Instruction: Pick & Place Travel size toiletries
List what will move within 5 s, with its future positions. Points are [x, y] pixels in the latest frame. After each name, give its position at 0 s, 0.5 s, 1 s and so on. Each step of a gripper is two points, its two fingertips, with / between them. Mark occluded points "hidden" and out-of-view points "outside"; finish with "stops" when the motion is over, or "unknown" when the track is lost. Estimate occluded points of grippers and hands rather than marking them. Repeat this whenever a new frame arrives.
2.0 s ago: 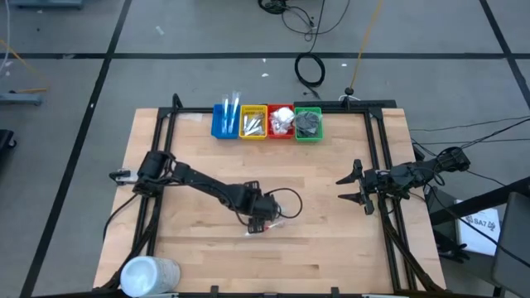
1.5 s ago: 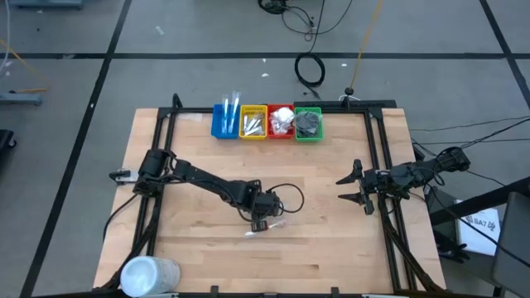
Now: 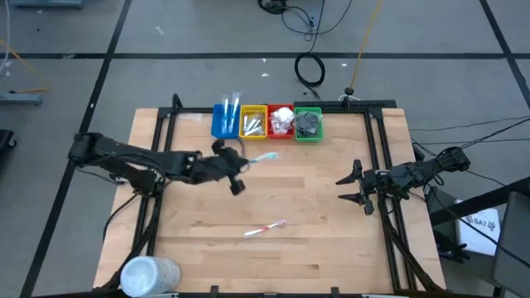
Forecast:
wrapped blue toothbrush: [255, 160] [230, 118] [221, 110] [220, 112] stops
robot's left gripper: [250, 161]/[250, 161] [224, 120]/[224, 120] [223, 112]/[223, 112] [220, 114]/[220, 114] [220, 118]/[220, 118] [218, 118]/[223, 119] [232, 123]/[241, 131] [261, 180]/[264, 194] [274, 221]/[273, 236] [266, 220]/[266, 233] [266, 218]/[267, 231]

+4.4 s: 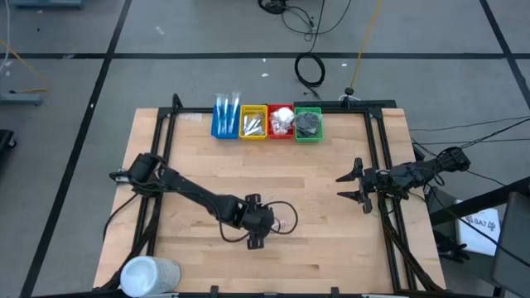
wrapped red and white toothbrush: [267, 228] [267, 228] [267, 228] [264, 224] [259, 213] [240, 170] [229, 128] [226, 104] [232, 107] [231, 111] [232, 113]
robot's left gripper: [266, 216]/[267, 229] [267, 220]/[268, 233] [263, 217]/[264, 226] [266, 220]/[266, 222] [268, 207]/[268, 208] [249, 169]/[250, 170] [234, 121]/[235, 122] [233, 97]/[234, 98] [234, 102]/[235, 103] [234, 109]/[237, 109] [237, 111]/[245, 113]

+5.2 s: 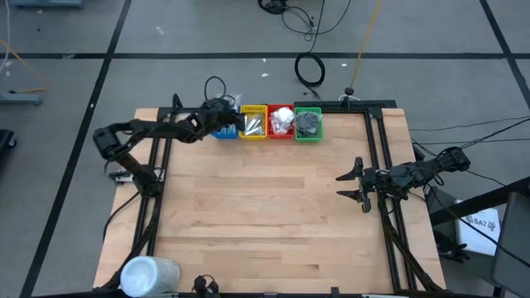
robot's left gripper: [237, 111]/[246, 114] [236, 118]/[241, 124] [222, 148]/[220, 160] [213, 155]/[213, 168] [206, 157]/[205, 170] [203, 159]/[202, 171] [203, 157]/[203, 169] [205, 156]/[205, 169] [207, 159]/[207, 171] stops

